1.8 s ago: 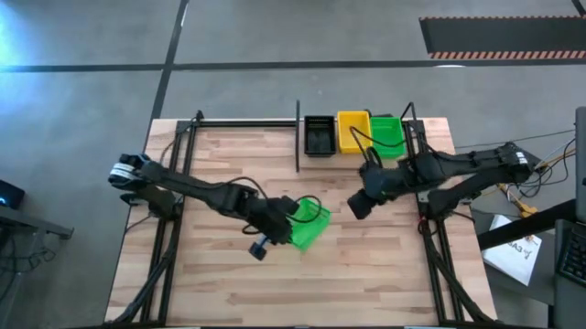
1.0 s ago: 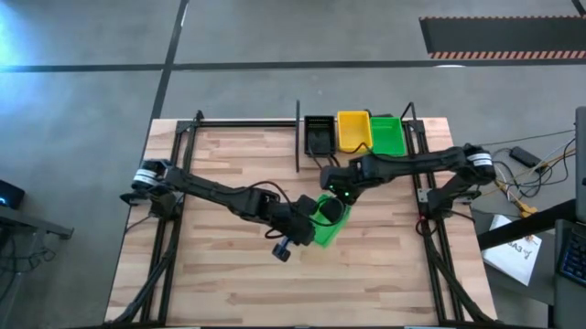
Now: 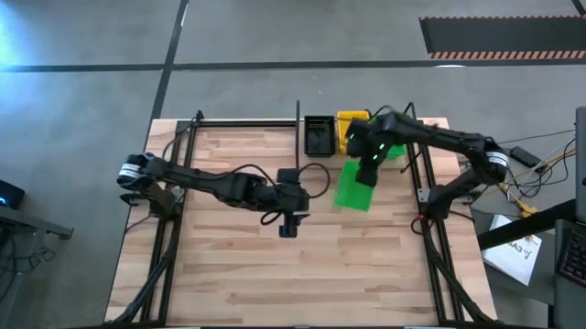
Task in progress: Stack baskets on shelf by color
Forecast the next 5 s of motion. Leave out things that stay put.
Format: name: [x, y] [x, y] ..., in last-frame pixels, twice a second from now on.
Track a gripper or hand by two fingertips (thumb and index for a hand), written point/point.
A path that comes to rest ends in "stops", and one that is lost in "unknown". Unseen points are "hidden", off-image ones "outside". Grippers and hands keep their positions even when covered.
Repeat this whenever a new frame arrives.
green plastic basket: [355, 186] [371, 152] [380, 130] [385, 124] [388, 132] [388, 134] stops
robot's left gripper: [310, 198]/[310, 213] [290, 200]/[295, 212] [289, 204]/[295, 216] [289, 202]/[295, 215] [289, 193]/[293, 207] stops
robot's right gripper: [361, 169]/[361, 169] [379, 123]/[379, 123] [381, 109]/[381, 109] [389, 103]/[389, 103] [394, 111]/[394, 111] [391, 113]/[391, 113] [386, 114]/[387, 108] [354, 120]/[357, 117] [355, 131]/[355, 131] [352, 143]/[352, 143] [350, 147]/[350, 147]

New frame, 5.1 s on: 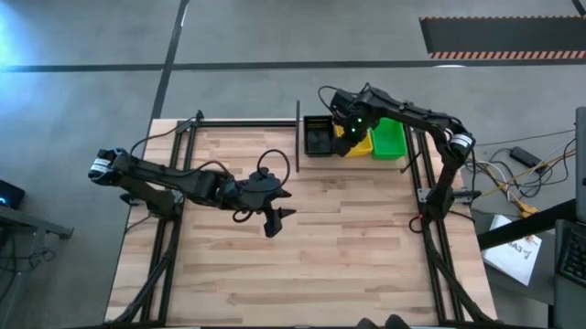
robot's left gripper: [291, 196]/[295, 210] [291, 198]/[295, 212] [294, 198]/[298, 212] [296, 197]/[300, 211] [296, 198]/[300, 212] [296, 200]/[300, 215] [296, 200]/[300, 214] [296, 200]/[300, 214] [296, 198]/[300, 211] [297, 187]/[302, 200] [306, 153]/[313, 166]
robot's right gripper: [349, 145]/[349, 145] [362, 139]/[362, 139] [347, 146]/[347, 146] [341, 144]/[341, 144] [340, 144]/[340, 144] [366, 135]/[366, 135] [381, 131]/[381, 131] [373, 129]/[373, 129] [371, 126]/[371, 126] [370, 133]/[370, 133] [375, 182]/[375, 181]

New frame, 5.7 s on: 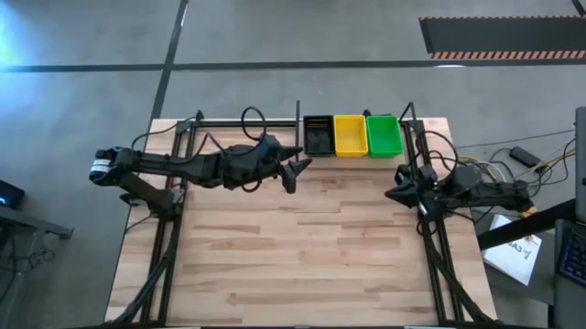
hand on the right: outside outside outside outside outside [85, 134]/[93, 141] [143, 48]/[150, 51] outside outside outside outside
robot's left gripper: [303, 148]/[311, 157] [303, 149]/[311, 158] [303, 150]/[311, 161] [286, 170]/[287, 173] [246, 185]/[246, 185] [232, 193]/[232, 194] [231, 200]/[231, 201] [232, 204]/[232, 205] [234, 206]/[234, 207] stops
robot's right gripper: [381, 196]/[381, 196] [372, 201]/[372, 201] [369, 203]/[369, 203] [369, 203]/[369, 203] [369, 203]/[369, 203] [369, 203]/[369, 203] [369, 203]/[369, 203] [369, 203]/[369, 203] [369, 203]/[369, 203] [370, 203]/[370, 203] [371, 195]/[371, 194]

